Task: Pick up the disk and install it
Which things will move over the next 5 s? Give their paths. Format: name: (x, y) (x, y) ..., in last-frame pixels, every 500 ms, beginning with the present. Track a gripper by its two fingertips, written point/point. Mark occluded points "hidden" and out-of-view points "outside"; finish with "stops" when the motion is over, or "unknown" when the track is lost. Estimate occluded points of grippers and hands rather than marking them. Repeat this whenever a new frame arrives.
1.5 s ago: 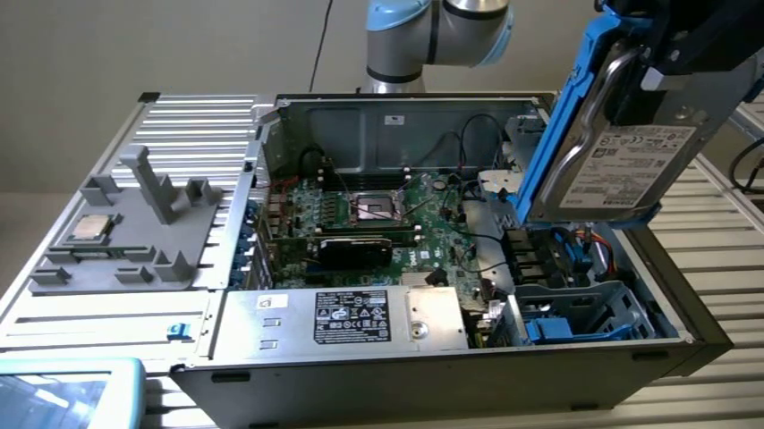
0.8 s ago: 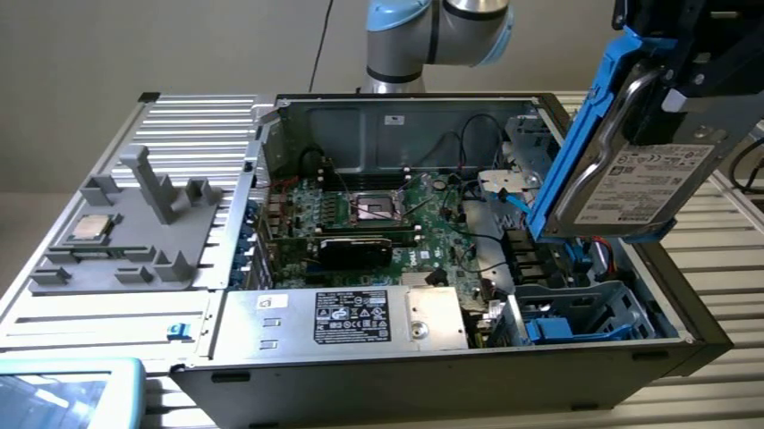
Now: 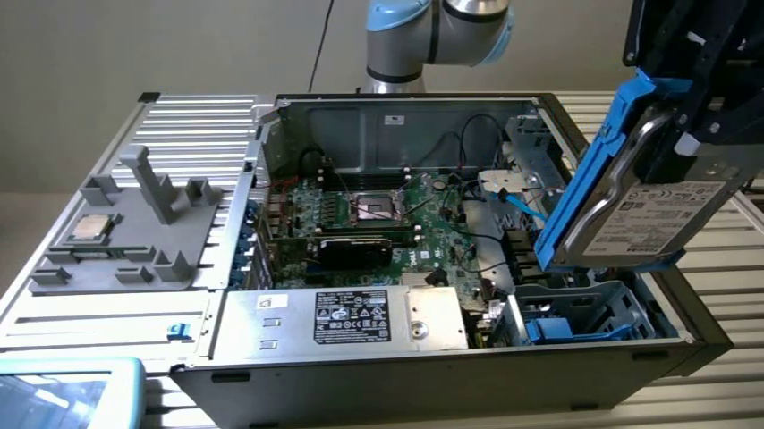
hard drive in blue caddy: (658, 176) (655, 192) (653, 209) (651, 213) (649, 218) (647, 223) (647, 224) (644, 228) (639, 233) (633, 239) (627, 239)
gripper: (634, 145)/(658, 172) (636, 163)/(660, 192) (632, 176)/(656, 205) (628, 188)/(651, 217) (626, 194)/(647, 223) (628, 194)/(649, 223) (628, 194)/(650, 223) (627, 195)/(649, 225) (621, 204)/(642, 233) (616, 212)/(636, 241) (611, 210)/(630, 238)

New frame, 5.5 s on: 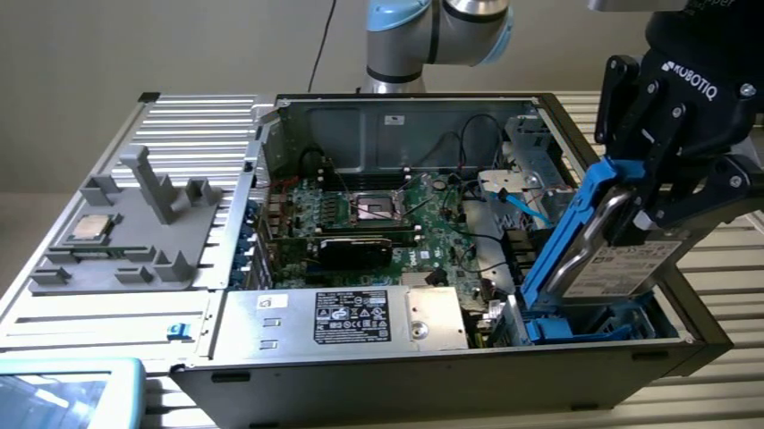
hard drive in blue caddy: (622, 237) (619, 240) (616, 241) (614, 241) (612, 243) (610, 246) (609, 249) (608, 251) (607, 254) (605, 256) (604, 259)
gripper: (607, 208)/(625, 236) (603, 212)/(621, 240) (600, 214)/(618, 241) (599, 212)/(616, 239) (598, 214)/(615, 241) (595, 217)/(612, 244) (595, 220)/(612, 247) (594, 222)/(610, 249) (593, 224)/(609, 251) stops

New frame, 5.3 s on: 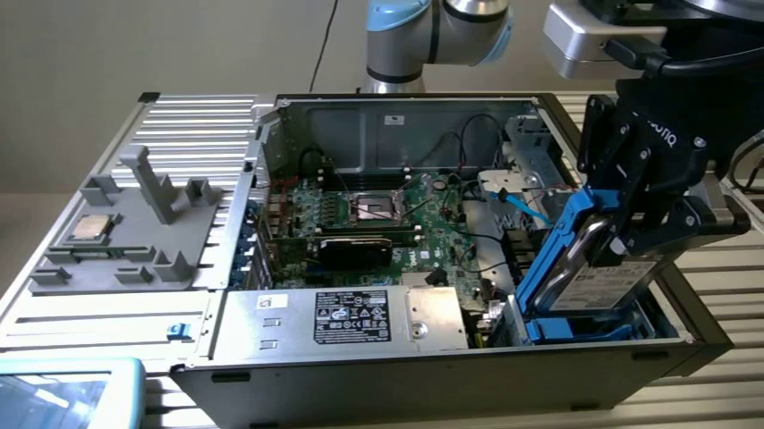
hard drive in blue caddy: (603, 261) (591, 279) (579, 297) (567, 315) (560, 325) stops
gripper: (589, 230)/(605, 257) (588, 233)/(603, 260) (587, 234)/(602, 261) (587, 234)/(602, 261) (583, 224)/(610, 270) (583, 221)/(612, 272) (582, 221)/(612, 272) (582, 221)/(612, 272) (582, 221)/(612, 272) (591, 217)/(622, 267) (604, 216)/(636, 265)

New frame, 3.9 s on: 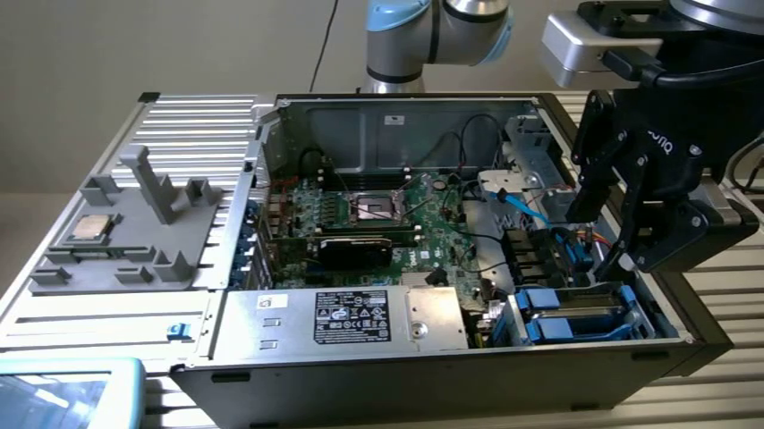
gripper: (582, 221)/(612, 272) (587, 218)/(617, 268) (603, 215)/(635, 265) (605, 215)/(635, 264) (604, 209)/(633, 254) (607, 207)/(635, 252) (605, 207)/(629, 253) (601, 209)/(624, 254) (599, 213)/(621, 256) (597, 215)/(616, 258) (595, 217)/(610, 260)

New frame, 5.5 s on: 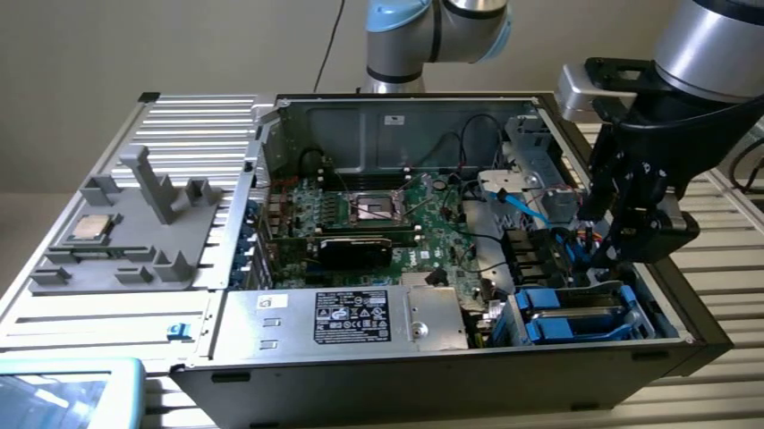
gripper: (590, 218)/(604, 260) (590, 220)/(602, 262) (589, 220)/(600, 261) (588, 220)/(599, 261) (580, 219)/(590, 260) (582, 221)/(588, 262) (581, 221)/(586, 261) (581, 223)/(585, 260) (581, 232)/(583, 252) stops

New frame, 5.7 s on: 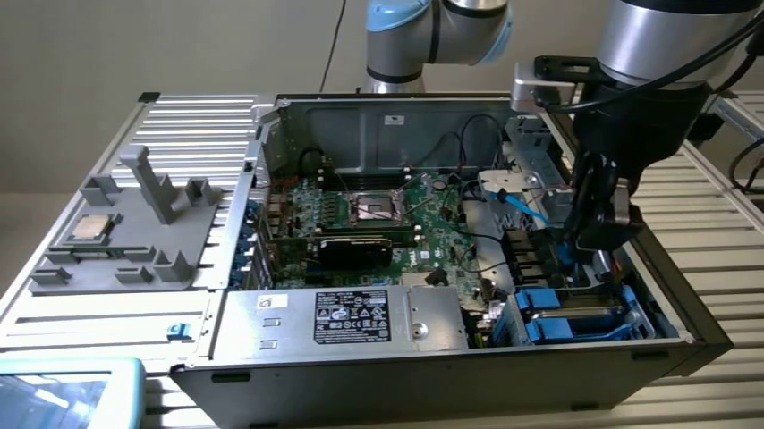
gripper: (576, 236)/(579, 255) (575, 238)/(577, 258) (576, 242)/(578, 262) (575, 243)/(578, 263) (575, 243)/(577, 263) (575, 242)/(578, 264) (574, 232)/(579, 265) (580, 220)/(585, 253) (591, 204)/(597, 237) (604, 198)/(612, 232) (607, 200)/(615, 235)

